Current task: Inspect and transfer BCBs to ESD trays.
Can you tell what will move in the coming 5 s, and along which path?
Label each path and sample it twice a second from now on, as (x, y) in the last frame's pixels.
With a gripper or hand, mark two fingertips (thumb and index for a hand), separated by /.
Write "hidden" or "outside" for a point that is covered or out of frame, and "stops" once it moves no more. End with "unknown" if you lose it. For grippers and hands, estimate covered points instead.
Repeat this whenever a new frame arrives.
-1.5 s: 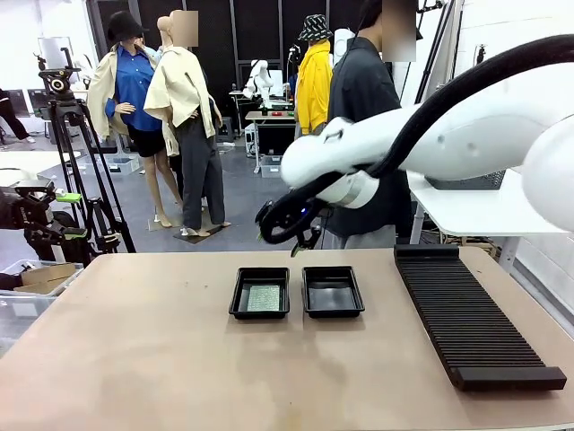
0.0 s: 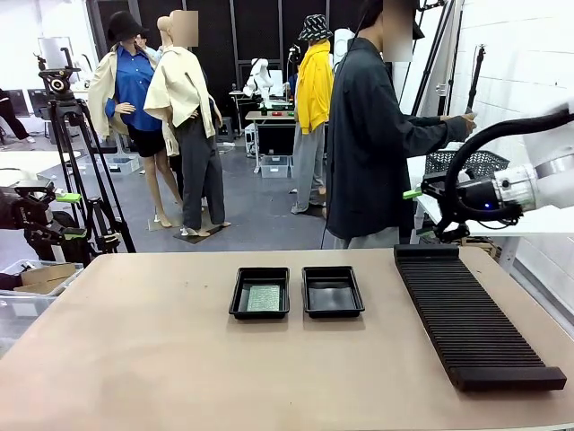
hand on the right: (465, 115)/(473, 116) (462, 115)/(469, 116) (458, 116)/(465, 117) (457, 117)/(464, 118) (454, 118)/(462, 120) (451, 119)/(460, 121) (451, 119)/(460, 121) (451, 119)/(460, 121) (451, 120)/(460, 123) (452, 121)/(461, 124) (452, 116)/(465, 122)
robot's left gripper: (79, 201)/(85, 232) (80, 201)/(85, 232) (80, 201)/(85, 232) (80, 201)/(85, 232) (90, 199)/(95, 230) (143, 188)/(140, 219) (186, 202)/(173, 230) (220, 223)/(201, 247) (238, 244)/(214, 265) (245, 259)/(217, 275) (251, 273)/(221, 286)
robot's right gripper: (415, 233)/(403, 198) (424, 244)/(419, 208) (426, 245)/(423, 209) stops

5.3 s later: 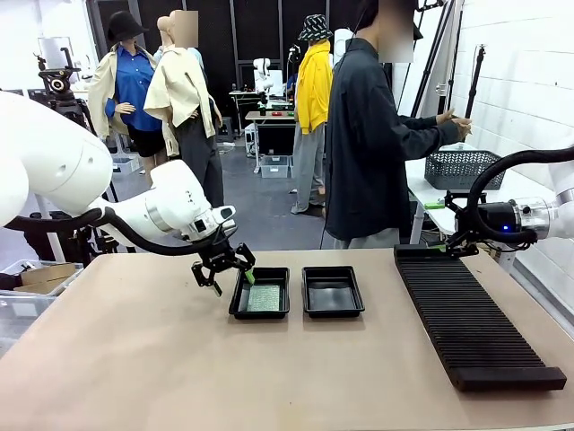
black plastic tray: (260, 293) (260, 293) (260, 293) (261, 293) (261, 293) (252, 294) (228, 297) (197, 302) (165, 305) (138, 305) (116, 312)
green circuit board: (264, 299) (264, 299) (264, 299) (264, 299) (265, 299) (255, 301) (232, 304) (202, 309) (172, 312) (147, 312) (126, 320)
green circuit board: (462, 123) (467, 121) (458, 126) (451, 139) hidden hidden hidden hidden hidden hidden hidden
hand on the left: (463, 123)/(472, 126) (464, 125)/(472, 127) (460, 131)/(467, 134) (453, 141)/(461, 145) (444, 148)/(451, 155) (420, 171)/(422, 178) (372, 217)/(368, 225) (354, 225)/(349, 235) (349, 225)/(344, 235) (363, 225)/(357, 234) (373, 222)/(369, 230)
hand on the right: (453, 110)/(470, 120) (457, 117)/(466, 117) (450, 118)/(457, 121) (441, 132)/(448, 137) (437, 136)/(442, 141) (430, 132)/(436, 137) outside outside outside outside outside
robot's left gripper: (252, 282)/(222, 294) (252, 288)/(226, 296) (245, 293)/(234, 297) (240, 295)/(239, 296) (240, 295)/(239, 296) (234, 294)/(233, 294) (207, 298)/(206, 298) (171, 303)/(170, 303) (144, 307)/(143, 307) (115, 307)/(114, 308) (92, 314)/(91, 314)

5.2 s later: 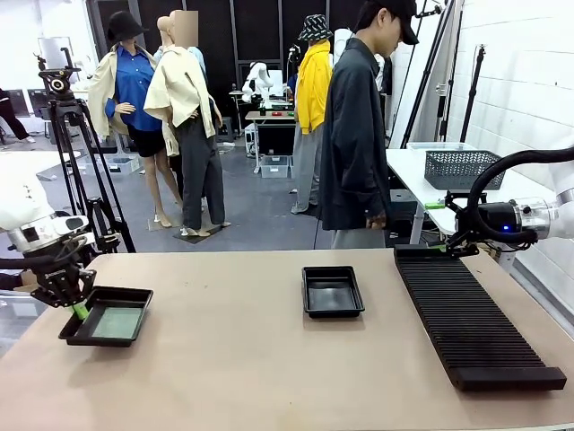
black plastic tray: (108, 316) (86, 321) (68, 323) stops
green circuit board: (117, 324) (96, 328) (77, 330) stops
hand on the left: (385, 221)/(380, 229) (430, 151)/(430, 159) (457, 164)/(463, 170) (463, 146)/(469, 151) (470, 127)/(475, 132) (468, 124)/(475, 128) stops
robot's left gripper: (84, 317)/(83, 318) (61, 321)/(60, 322) (43, 324)/(42, 324) (47, 319)/(39, 321) (64, 304)/(38, 312) (81, 278)/(42, 291) (88, 273)/(48, 286) (88, 274)/(48, 287) (88, 274)/(48, 287) (88, 274)/(48, 287) (81, 276)/(47, 294)

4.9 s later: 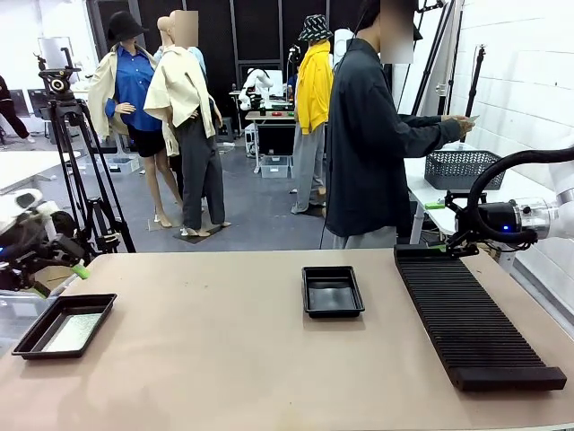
green circuit board: (469, 120) (469, 121) (469, 121) (468, 120) (467, 118) (463, 118) (458, 118) (427, 154) (389, 199) (423, 257) (449, 278)
hand on the left: (467, 121)/(474, 125) (470, 120)/(479, 123) (472, 119)/(482, 122) (471, 118)/(481, 120) (469, 116)/(479, 118) (464, 117)/(473, 119) (455, 118)/(464, 121) (423, 148)/(430, 155) (385, 184)/(390, 198) (423, 239)/(429, 255) (451, 263)/(459, 275)
hand on the right: (457, 117)/(466, 118) (456, 117)/(466, 118) (454, 117)/(464, 118) (448, 115)/(459, 116) (442, 112)/(453, 115) outside outside outside (392, 187)/(399, 190) outside outside
robot's left gripper: (85, 278)/(50, 294) (66, 256)/(45, 280) (56, 248)/(47, 277) (37, 243)/(39, 274) (37, 243)/(39, 273) (38, 242)/(42, 272) (35, 235)/(42, 267) stops
robot's right gripper: (427, 245)/(426, 209) (427, 245)/(426, 209) (427, 245)/(426, 209) (427, 245)/(426, 209) (427, 245)/(426, 209) (427, 245)/(426, 209) (427, 245)/(426, 209) (427, 245)/(426, 209) (427, 245)/(426, 209) (427, 245)/(426, 209) (449, 257)/(447, 218)

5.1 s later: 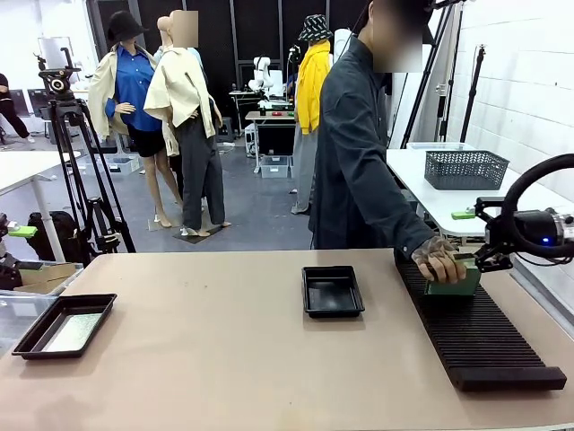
hand on the left: (455, 266)/(464, 277) (457, 270)/(465, 284) (448, 254)/(440, 268) (387, 218)/(382, 228) (331, 224)/(326, 233) (341, 227)/(335, 237) (356, 225)/(352, 234) (371, 226)/(366, 235) (385, 227)/(380, 235) (391, 228)/(385, 236) (390, 229)/(385, 237)
robot's right gripper: (454, 258)/(452, 218) (449, 259)/(447, 220) (449, 259)/(447, 220) (449, 258)/(447, 220) (437, 239)/(430, 205) (450, 244)/(440, 228) (452, 246)/(458, 248) (447, 239)/(460, 251) (443, 245)/(456, 260) (450, 264)/(462, 283) (452, 270)/(462, 290)

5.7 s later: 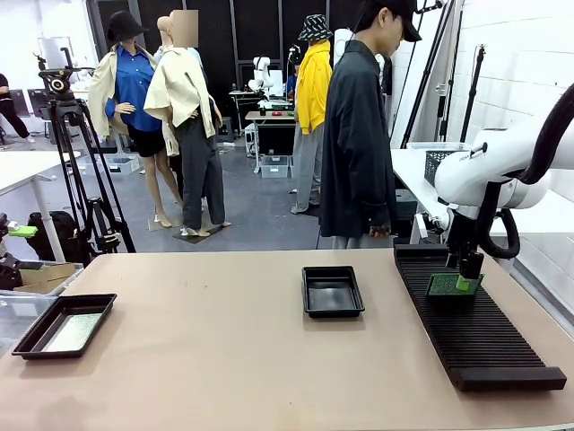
green circuit board: (455, 285) (455, 285) (454, 283) (453, 281) (454, 279) (456, 265) (450, 257) (441, 250) (426, 246) (406, 242) (385, 239)
robot's right gripper: (452, 269)/(461, 289) (451, 273)/(457, 288) (452, 280)/(455, 286) (454, 283)/(455, 284) (455, 282)/(455, 282) (459, 265)/(459, 266) (455, 251)/(455, 252) (450, 250)/(450, 251) (425, 246)/(424, 246) (404, 243)/(403, 242) (378, 239)/(377, 239)

